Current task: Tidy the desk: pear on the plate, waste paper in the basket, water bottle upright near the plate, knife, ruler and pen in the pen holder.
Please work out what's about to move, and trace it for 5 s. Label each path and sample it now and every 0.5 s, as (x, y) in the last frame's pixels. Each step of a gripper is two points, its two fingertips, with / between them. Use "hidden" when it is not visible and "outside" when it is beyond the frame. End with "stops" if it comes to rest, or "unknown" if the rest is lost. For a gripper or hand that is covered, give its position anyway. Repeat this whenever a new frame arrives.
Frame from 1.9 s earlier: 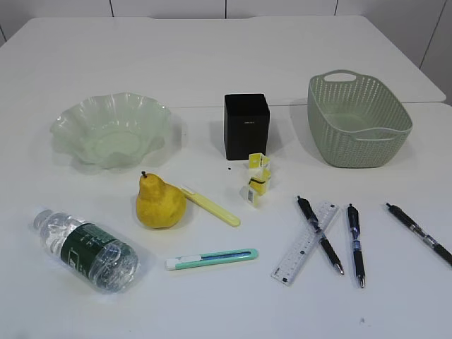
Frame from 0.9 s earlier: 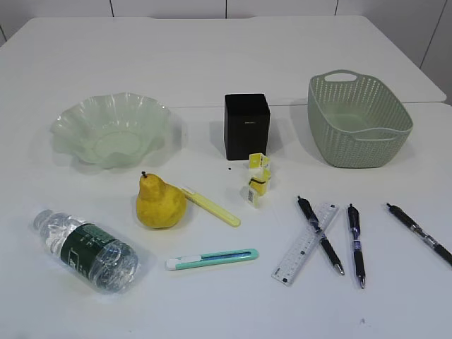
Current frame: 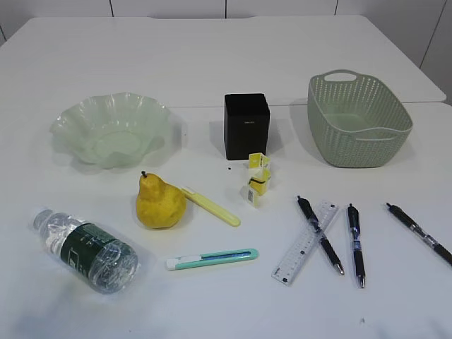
yellow pear: (160, 203) (160, 203) (160, 203) (160, 203) (160, 203) (160, 203) (161, 203) (161, 203) (162, 203) (161, 203) (154, 176)
folded yellow and white waste paper: (258, 179) (258, 179) (255, 179) (244, 177) (228, 173) (221, 168) (211, 165) (200, 161) stops
robot's left gripper: outside outside (4, 110)/(47, 123) (120, 134)/(155, 142) (129, 163)/(162, 173) (135, 175)/(167, 185) (143, 186)/(169, 194) (148, 187)/(166, 192) (148, 187)/(166, 192) (149, 187)/(165, 191) (140, 169)/(156, 174)

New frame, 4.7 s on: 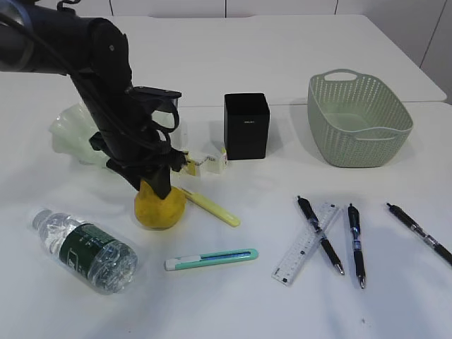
yellow pear: (160, 203) (150, 155) (129, 120) (101, 100) (104, 111) (106, 123) (109, 133) stops
robot's left gripper: (149, 186)/(165, 191) (139, 144)/(155, 150) (99, 95)/(116, 97) (89, 89)/(105, 91) (99, 106)/(114, 108) (96, 110)/(118, 113) (87, 98)/(115, 102) (64, 71)/(95, 74) (36, 103)/(69, 107) (6, 134)/(43, 138) (3, 155)/(40, 155)
robot's right gripper: outside outside outside outside outside outside outside outside outside (381, 152)/(416, 144) (279, 106)/(307, 97)

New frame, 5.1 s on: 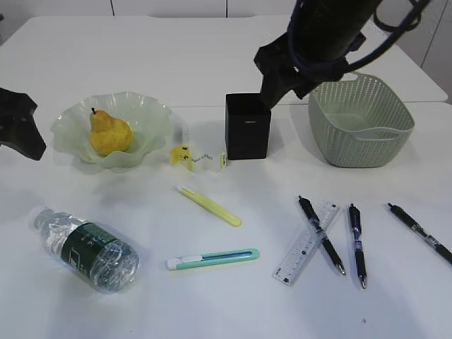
robot's left gripper: outside/(36, 151) outside/(20, 192) outside/(18, 179) outside/(23, 165) outside/(24, 162) stops
robot's right gripper: (265, 101)/(292, 92) (233, 136)/(255, 125) (217, 153)/(230, 136) (198, 137)/(203, 115) (193, 146)/(197, 126) (204, 155)/(208, 135) (208, 167)/(213, 147) (208, 167)/(213, 148) (213, 163)/(216, 152) (218, 159)/(218, 156) (219, 161)/(220, 158)

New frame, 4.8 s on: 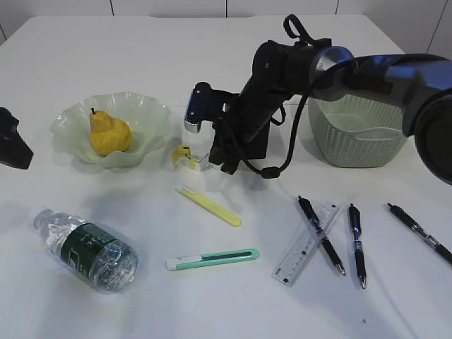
folded yellow and white waste paper: (201, 159) (203, 162) (201, 140) (208, 94) (273, 45) (337, 49) (355, 91) (352, 125) stops
robot's right gripper: (219, 159)/(219, 156) (219, 161)/(219, 159) (218, 142)/(219, 140) (219, 91)/(219, 88) (296, 36)/(297, 34) (360, 38)/(362, 36) (358, 91)/(360, 90) (356, 100)/(373, 96) (366, 88)/(387, 89) (401, 37)/(426, 38) (422, 85)/(449, 84)

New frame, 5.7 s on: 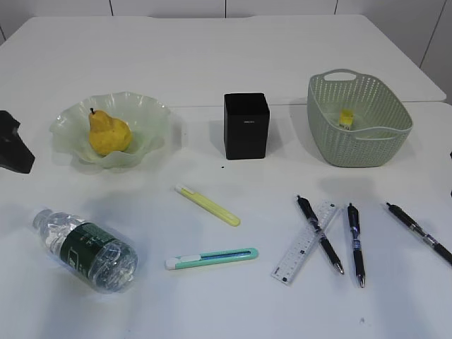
robot's left gripper: outside/(24, 163) outside/(24, 163) outside/(25, 166) (35, 173)/(79, 157) (29, 167)/(72, 142) (46, 200)/(92, 174) (31, 225)/(76, 189) (37, 241)/(81, 204) (52, 241)/(91, 204) (55, 246)/(92, 210) (57, 257)/(94, 222)
robot's right gripper: outside outside outside outside outside outside outside outside (451, 184)/outside stops

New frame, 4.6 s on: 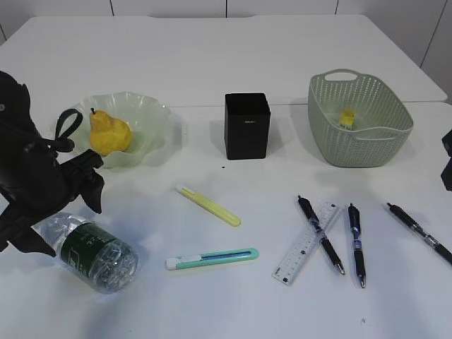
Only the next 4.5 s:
clear water bottle with green label: (87, 250) (86, 250) (84, 252) (77, 258) (65, 262) (55, 251) (48, 204) (59, 189) (69, 174) (75, 150)
robot's left gripper: (54, 248)/(92, 212) (56, 256)/(93, 222) (59, 263)/(93, 232) (50, 267)/(76, 246) (43, 273)/(72, 253) (39, 243)/(70, 231) (31, 180)/(63, 176) (38, 177)/(67, 178) (61, 160)/(86, 169) (62, 134)/(85, 141)
robot's right gripper: (451, 183)/outside outside outside outside outside outside outside outside outside outside

